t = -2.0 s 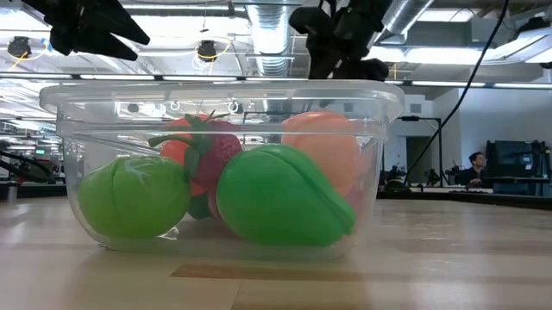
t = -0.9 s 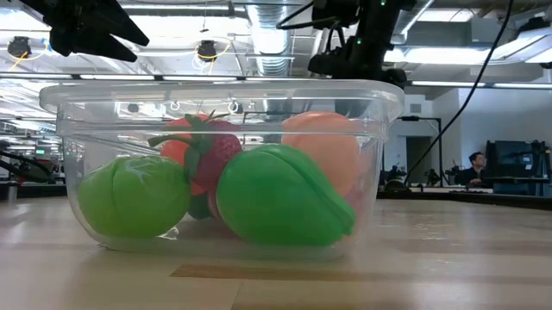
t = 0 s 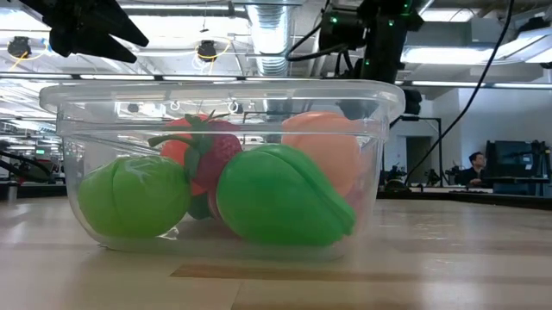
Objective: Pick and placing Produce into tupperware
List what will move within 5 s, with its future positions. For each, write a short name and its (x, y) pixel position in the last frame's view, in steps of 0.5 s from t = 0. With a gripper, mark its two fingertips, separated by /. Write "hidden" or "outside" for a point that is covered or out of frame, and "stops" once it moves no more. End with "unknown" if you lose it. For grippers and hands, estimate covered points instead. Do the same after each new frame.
robot's right gripper: (352, 147)/(368, 149) (354, 163)/(368, 165) (354, 173)/(367, 175) (355, 177)/(366, 179) (350, 175)/(360, 177) (351, 176)/(360, 178) (351, 176)/(361, 177) (351, 176)/(361, 178) (355, 184)/(365, 186) (351, 182)/(360, 184) (351, 182)/(358, 184)

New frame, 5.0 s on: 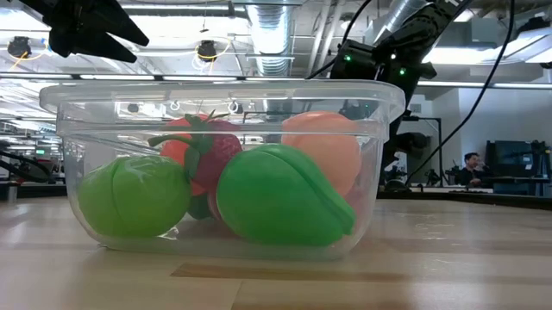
robot's right gripper: (351, 182)/(358, 184) (351, 182)/(358, 184) (352, 183)/(357, 184) (354, 183)/(355, 184) (355, 184)/(356, 184) (355, 184)/(355, 184) (354, 184)/(356, 185) (353, 184)/(356, 184) (350, 182)/(353, 183) (348, 182)/(355, 184) (342, 202)/(350, 204)

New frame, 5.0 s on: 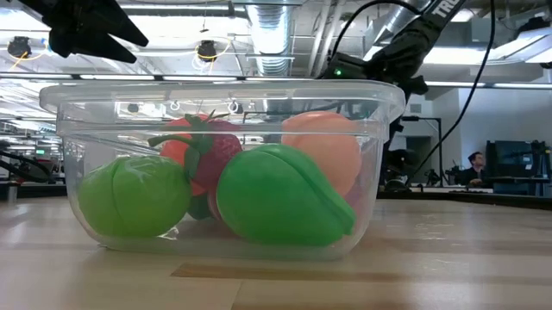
robot's right gripper: (342, 202)/(350, 204) (347, 190)/(357, 192) (342, 189)/(355, 192) (336, 185)/(350, 190) (329, 182)/(346, 188) (330, 192)/(346, 197) (328, 191)/(342, 196) (330, 192)/(339, 195) (321, 189)/(337, 195) (322, 188)/(341, 196) (312, 177)/(330, 187)

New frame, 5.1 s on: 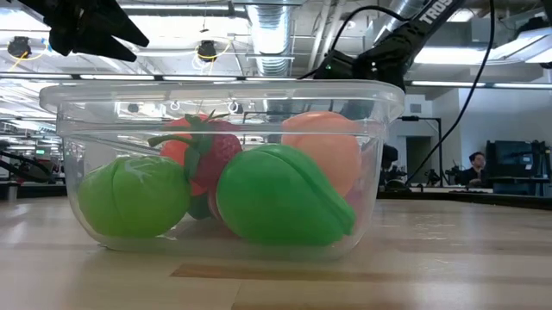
robot's right gripper: (312, 175)/(331, 184) (316, 176)/(334, 183) (309, 172)/(326, 180) (311, 174)/(327, 180) (312, 176)/(326, 182) (316, 183)/(330, 187) (321, 184)/(336, 187) (313, 173)/(328, 177) (315, 175)/(326, 179) (324, 173)/(326, 174) (328, 175)/(327, 173)

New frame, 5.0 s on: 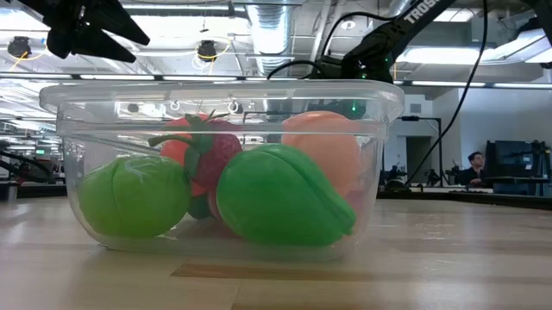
robot's right gripper: (328, 175)/(327, 173) (326, 174)/(323, 172) (326, 174)/(323, 171) (309, 186)/(308, 182) (313, 182)/(310, 180) (306, 185)/(303, 182) (312, 199)/(308, 194) (328, 184)/(325, 183) (334, 185)/(331, 185) (334, 187)/(330, 187) (341, 191)/(336, 191)

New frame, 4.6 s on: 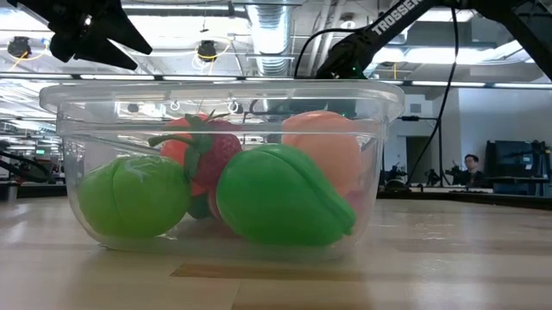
red toy produce piece: hidden hidden hidden hidden hidden hidden hidden hidden hidden (329, 53) (324, 33)
robot's right gripper: (336, 189)/(332, 188) (341, 191)/(336, 191) (340, 191)/(336, 190) (340, 200)/(336, 199) (348, 200)/(344, 199) (358, 199)/(354, 199) (350, 184)/(349, 186) (340, 144)/(340, 149) (329, 98)/(330, 105) (327, 63)/(328, 73) (320, 22)/(319, 38)

